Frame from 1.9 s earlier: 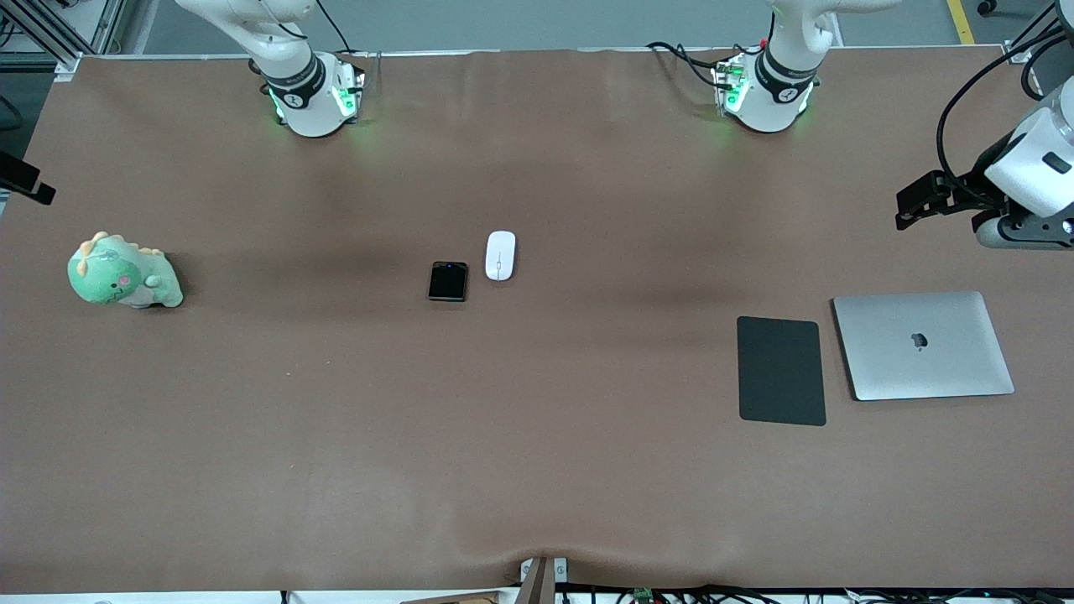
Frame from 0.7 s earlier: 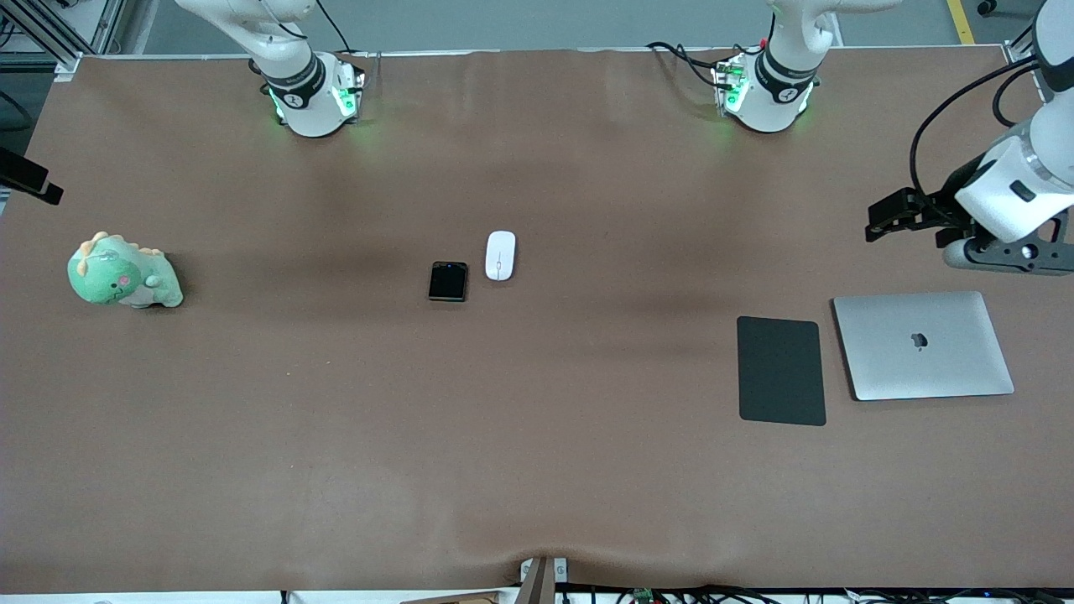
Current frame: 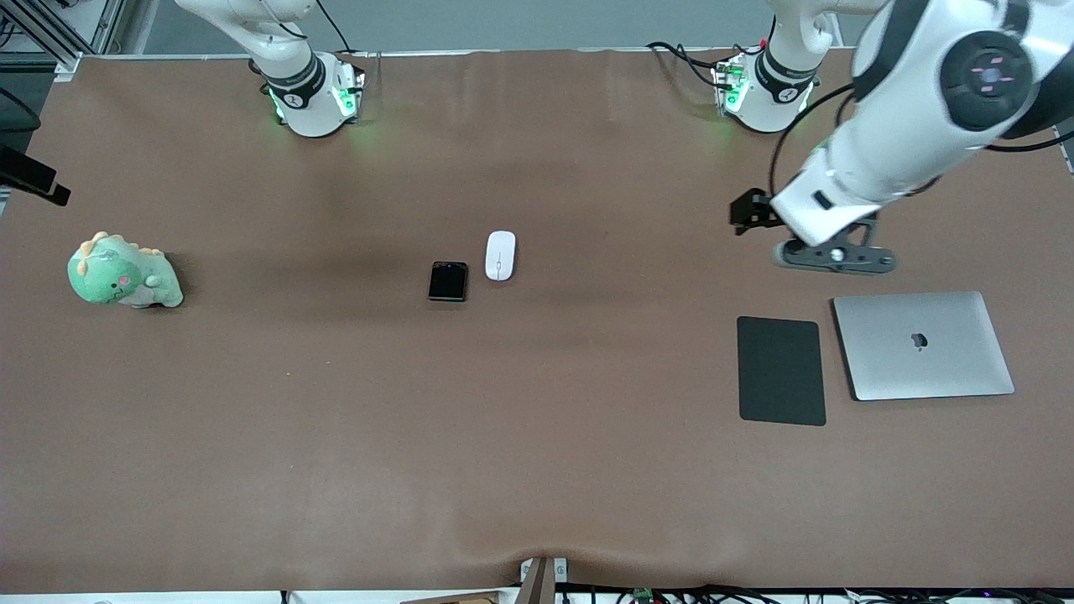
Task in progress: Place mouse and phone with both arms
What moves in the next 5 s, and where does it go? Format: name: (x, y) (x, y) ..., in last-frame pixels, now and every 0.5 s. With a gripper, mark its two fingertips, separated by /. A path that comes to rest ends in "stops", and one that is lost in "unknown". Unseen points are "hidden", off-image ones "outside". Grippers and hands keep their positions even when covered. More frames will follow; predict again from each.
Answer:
white computer mouse: (500, 255) (500, 255) (500, 255) (500, 255) (500, 255) (500, 255) (500, 255) (500, 255) (500, 255) (502, 255) (524, 262)
robot's left gripper: (738, 230)/(800, 236) (625, 230)/(681, 232) (542, 232)/(594, 233) (489, 239)/(535, 238) (489, 257)/(532, 253) (473, 260)/(515, 257) (470, 254)/(512, 255) (476, 255)/(517, 257) (483, 256)/(515, 257) (490, 254)/(516, 255) (506, 262)/(537, 260)
robot's right gripper: outside/(65, 198) outside/(65, 194) outside/(44, 169) outside/(49, 166) (10, 172)/(79, 171) (14, 208)/(82, 207) (35, 224)/(99, 224) (65, 236)/(125, 234) (87, 242)/(146, 238) (117, 252)/(174, 246) (176, 260)/(233, 248)

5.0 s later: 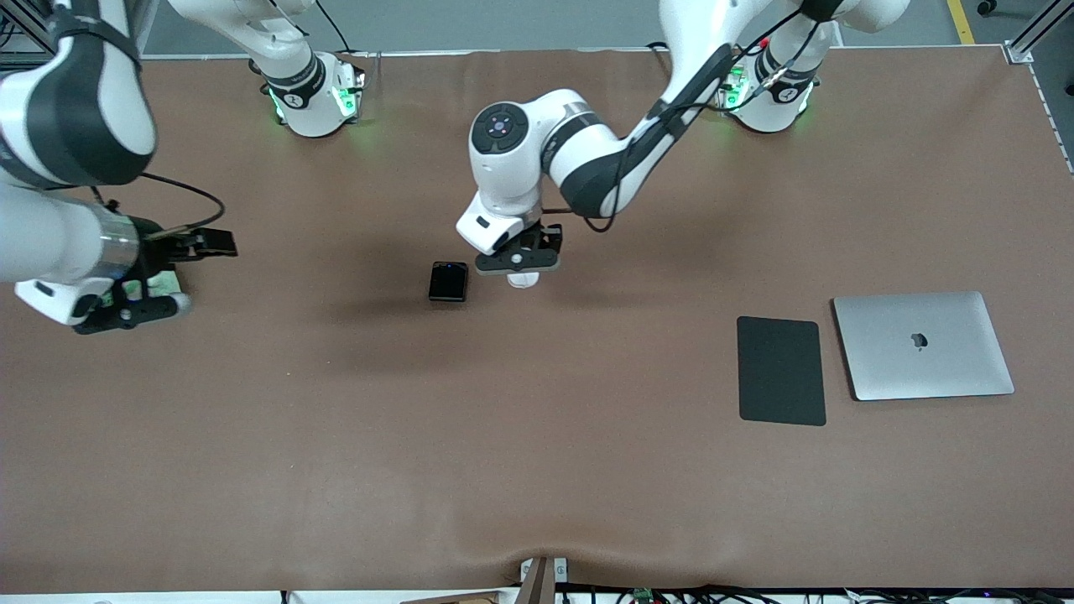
white computer mouse: (524, 262) (618, 294) (713, 325) (807, 357) (804, 369) (786, 380) (780, 384) stops
small black phone: (448, 280) (448, 280) (448, 280) (448, 280) (448, 280) (448, 280) (448, 280) (448, 280) (448, 280) (448, 280) (405, 278)
robot's left gripper: (506, 262)/(537, 260) (605, 299)/(639, 292) (717, 338)/(752, 334) (791, 365)/(825, 363) (789, 371)/(821, 372) (770, 382)/(799, 384) (765, 387)/(794, 388) (756, 387)/(796, 389) (773, 394)/(821, 395) (807, 363)/(864, 364) (830, 332)/(891, 331)
robot's right gripper: (176, 260)/(233, 248) (275, 282)/(330, 272) (356, 280)/(406, 276) (405, 277)/(452, 277) (419, 281)/(463, 282) (425, 281)/(468, 281) (425, 280)/(467, 279) (426, 280)/(467, 278) (436, 276)/(476, 275) (437, 273)/(471, 274) (405, 269)/(439, 272)

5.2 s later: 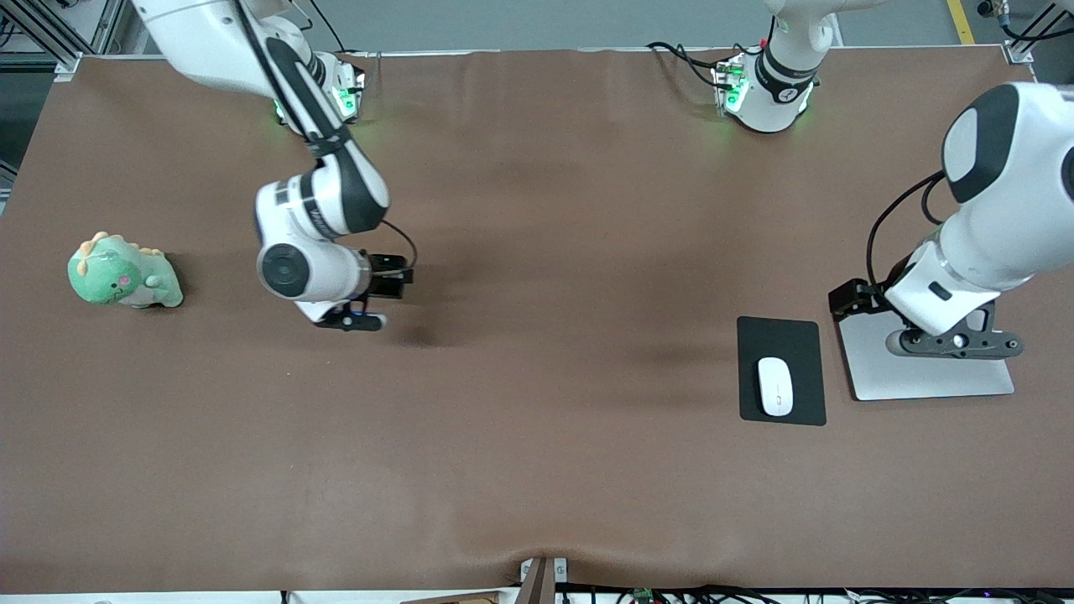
small black phone: (386, 277) (316, 280) (263, 285) stops
robot's left gripper: (838, 317)/(901, 319) (900, 263)/(967, 268) (913, 217)/(985, 222) (930, 204)/(1003, 208) (930, 204)/(1003, 208) (921, 190)/(995, 191) (906, 192)/(978, 195) (909, 192)/(981, 195) (919, 192)/(991, 196) stops
robot's right gripper: (371, 270)/(406, 272) (282, 274)/(317, 275) (251, 277)/(283, 277) (248, 274)/(279, 275) (242, 277)/(278, 278) (219, 301)/(260, 299) (160, 309)/(207, 304) (75, 321)/(134, 316) (28, 270)/(95, 263) (20, 201)/(89, 193) (36, 178)/(104, 169)

